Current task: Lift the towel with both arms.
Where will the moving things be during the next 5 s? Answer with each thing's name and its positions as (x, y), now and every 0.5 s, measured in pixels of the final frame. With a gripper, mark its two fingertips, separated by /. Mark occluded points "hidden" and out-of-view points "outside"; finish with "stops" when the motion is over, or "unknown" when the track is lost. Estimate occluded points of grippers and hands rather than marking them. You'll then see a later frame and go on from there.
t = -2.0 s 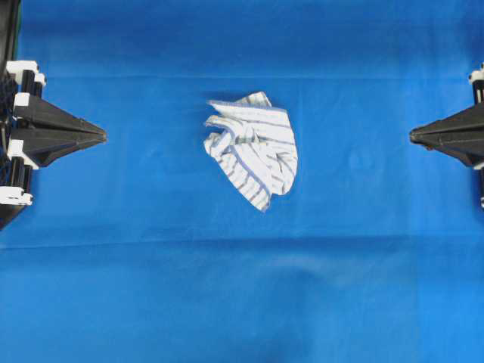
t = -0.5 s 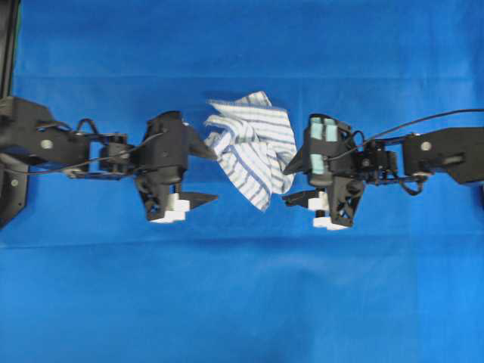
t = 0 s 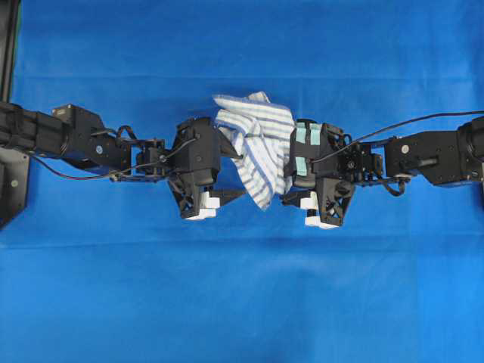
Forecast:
white towel with blue stripes: (257, 144) (256, 142) (246, 147) (246, 144) (253, 109) (256, 105) (275, 142) (280, 185) stops
robot's left gripper: (240, 158)/(241, 199) (233, 165)/(233, 168) (222, 157)/(222, 161) (185, 125)/(185, 130) (168, 91)/(168, 97) (165, 77)/(165, 84) (168, 47)/(166, 129) (190, 85)/(185, 161) (230, 128)/(228, 188) (244, 156)/(244, 206) (245, 157)/(246, 203)
robot's right gripper: (281, 205)/(283, 164) (282, 190)/(283, 175) (277, 179)/(278, 163) (285, 149)/(286, 129) (317, 105)/(318, 79) (325, 94)/(326, 67) (318, 121)/(322, 41) (317, 138)/(320, 68) (325, 188)/(326, 133) (323, 219)/(321, 171) (315, 225)/(314, 181)

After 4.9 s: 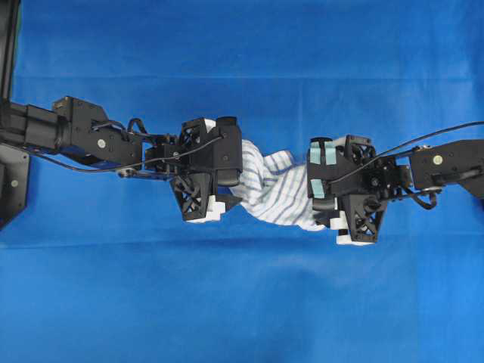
white towel with blue stripes: (280, 185) (276, 182) (272, 180) (265, 164) (254, 134) (246, 102) (245, 89) (245, 118) (245, 160) (245, 170) (245, 170)
robot's left gripper: (245, 157)/(246, 204) (247, 168)/(247, 185) (244, 173)/(244, 177) (245, 151)/(245, 155) (207, 115)/(207, 120) (178, 80)/(178, 86) (183, 68)/(183, 95) (187, 51)/(185, 130) (188, 126)/(184, 188) (180, 146)/(176, 200) (193, 164)/(190, 211)
robot's right gripper: (316, 225)/(315, 180) (314, 214)/(314, 192) (308, 204)/(308, 188) (304, 183)/(304, 164) (306, 130)/(307, 106) (309, 82)/(311, 54) (308, 63)/(312, 32) (306, 91)/(318, 12) (288, 170)/(295, 113) (262, 207)/(267, 157) (263, 229)/(268, 184)

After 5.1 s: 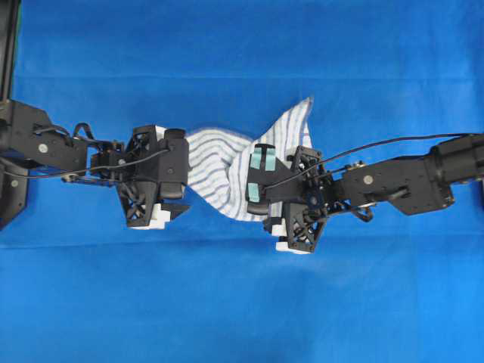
white towel with blue stripes: (245, 170) (245, 170) (238, 158) (231, 145) (229, 126) (242, 94) (249, 88) (250, 110) (242, 169) stops
robot's left gripper: (194, 165)/(191, 212) (197, 175)/(195, 204) (197, 180)/(197, 183) (193, 164)/(193, 168) (158, 103)/(158, 109) (162, 77)/(162, 83) (162, 67)/(162, 74) (167, 60)/(166, 91) (175, 52)/(172, 131) (205, 112)/(201, 176) (207, 148)/(201, 202)
robot's right gripper: (263, 231)/(268, 187) (263, 230)/(267, 190) (263, 208)/(265, 193) (264, 183)/(267, 166) (285, 118)/(290, 96) (303, 67)/(311, 42) (320, 59)/(328, 32) (316, 85)/(330, 24) (314, 101)/(332, 25) (291, 159)/(304, 102) (289, 197)/(297, 148)

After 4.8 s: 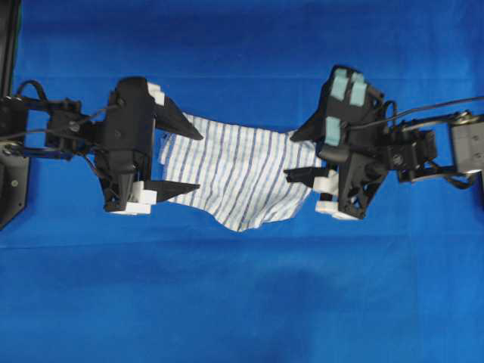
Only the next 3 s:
white towel with blue stripes: (241, 169) (241, 169) (241, 169) (242, 168) (249, 147) (257, 121) (265, 96)
robot's left gripper: (206, 135)/(200, 193) (213, 165)/(208, 215) (217, 179)/(211, 224) (213, 200)/(212, 203) (216, 188)/(215, 192) (200, 140)/(200, 146) (188, 71)/(188, 78)
robot's right gripper: (286, 182)/(296, 129) (288, 211)/(296, 166) (282, 224)/(288, 182) (280, 206)/(283, 191) (281, 188)/(284, 172) (309, 127)/(315, 107) (338, 58)/(346, 33)

